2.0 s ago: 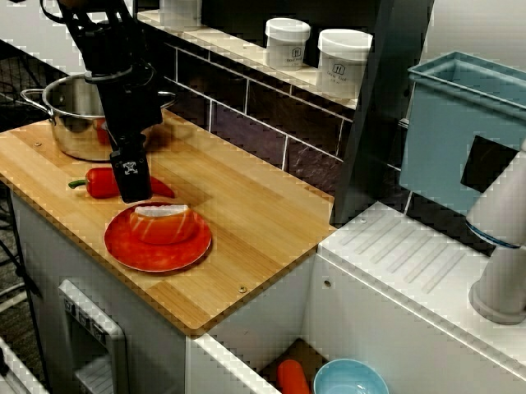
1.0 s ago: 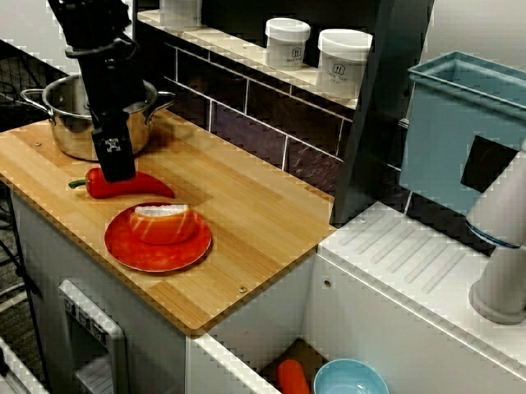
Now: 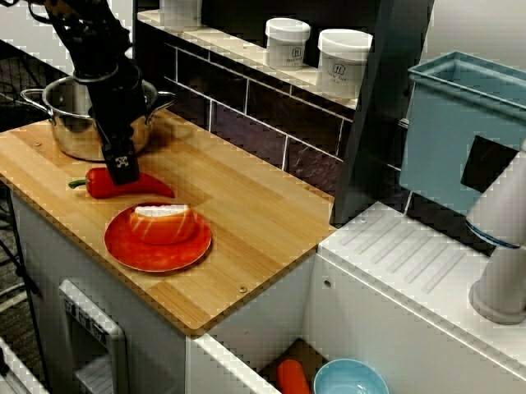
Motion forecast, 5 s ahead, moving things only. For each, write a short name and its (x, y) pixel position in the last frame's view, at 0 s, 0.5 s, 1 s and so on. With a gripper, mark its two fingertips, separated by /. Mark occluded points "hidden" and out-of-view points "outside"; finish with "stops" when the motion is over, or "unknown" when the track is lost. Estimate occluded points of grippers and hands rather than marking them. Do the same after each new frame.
red chili pepper: (122, 184) (122, 185) (121, 186) (114, 175) (105, 126) (94, 78) (87, 94) (99, 116) (98, 117) (98, 117) hidden
black robot gripper: (126, 181)/(124, 157) (123, 195)/(123, 171) (119, 194)/(120, 176) (114, 181)/(114, 164) (104, 129)/(104, 115) (93, 81)/(92, 70) (95, 70)/(88, 57) (101, 84)/(90, 68) (102, 100)/(95, 81) (104, 127)/(99, 105) (120, 176)/(116, 150)

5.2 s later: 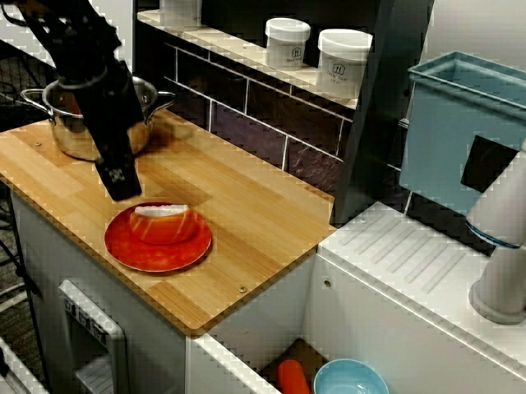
toy salmon sushi: (162, 224) (162, 224) (162, 224) (162, 224) (163, 224) (164, 219) (164, 194) (166, 167) (160, 176) (158, 184) (158, 185)
black robot gripper: (126, 196)/(122, 168) (134, 227)/(134, 197) (144, 227)/(143, 197) (152, 228)/(151, 198) (155, 234)/(155, 208) (158, 232)/(158, 211) (158, 204)/(158, 185) (161, 175)/(159, 158) (168, 173)/(164, 153) (168, 183)/(163, 160) (167, 188)/(162, 164)

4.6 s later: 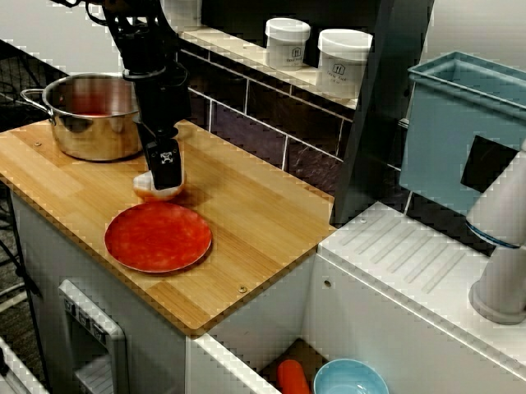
toy salmon sushi: (159, 185) (158, 186) (157, 186) (156, 187) (155, 188) (173, 172) (192, 156) (203, 155) (208, 162) (213, 170) (215, 172)
black robot gripper: (168, 186)/(163, 163) (167, 188)/(162, 164) (167, 187)/(162, 164) (165, 192)/(160, 170) (160, 200)/(156, 180) (179, 184)/(174, 165) (199, 167)/(192, 150) (203, 164)/(195, 146) (197, 169)/(188, 150) (191, 174)/(181, 153) (165, 153)/(153, 134)

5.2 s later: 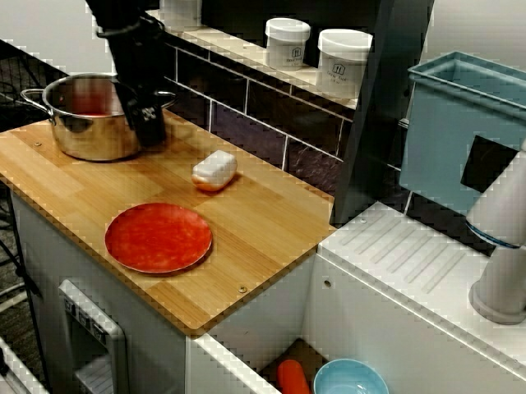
black robot gripper: (153, 143)/(141, 125) (118, 100)/(100, 87) (111, 81)/(92, 71) (112, 95)/(92, 85) (109, 106)/(87, 96) (103, 112)/(80, 102) (107, 106)/(83, 98) (110, 105)/(87, 96) (113, 109)/(90, 100) (116, 114)/(93, 105) (119, 119)/(95, 110)

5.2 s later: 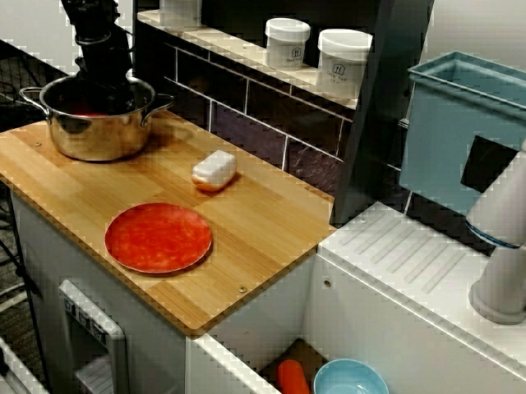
red chili pepper: (96, 118) hidden hidden hidden (99, 116) (101, 104) (105, 91) (110, 81) (121, 85) (130, 89) (132, 112)
black robot gripper: (120, 121)/(96, 112) (119, 126)/(99, 117) (118, 131)/(101, 121) (117, 130)/(102, 120) (117, 122)/(102, 112) (119, 110)/(105, 100) (124, 96)/(109, 87) (130, 87)/(116, 77) (143, 92)/(128, 81) (153, 96)/(138, 85) (156, 120)/(142, 107)

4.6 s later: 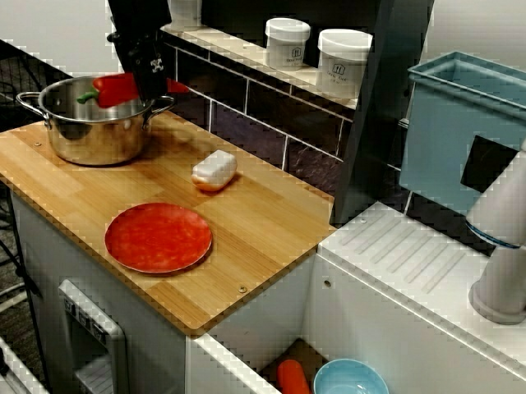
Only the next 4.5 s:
red chili pepper: (130, 89) (133, 117) (142, 149) (152, 178) (158, 189) (153, 206) (153, 219) (153, 235) stops
black robot gripper: (154, 96)/(139, 85) (156, 126)/(142, 113) (167, 159)/(153, 143) (179, 189)/(165, 172) (184, 201)/(170, 182) (179, 218)/(165, 199) (179, 230)/(162, 208) (171, 227)/(151, 200) (156, 202)/(137, 175) (150, 191)/(131, 166)

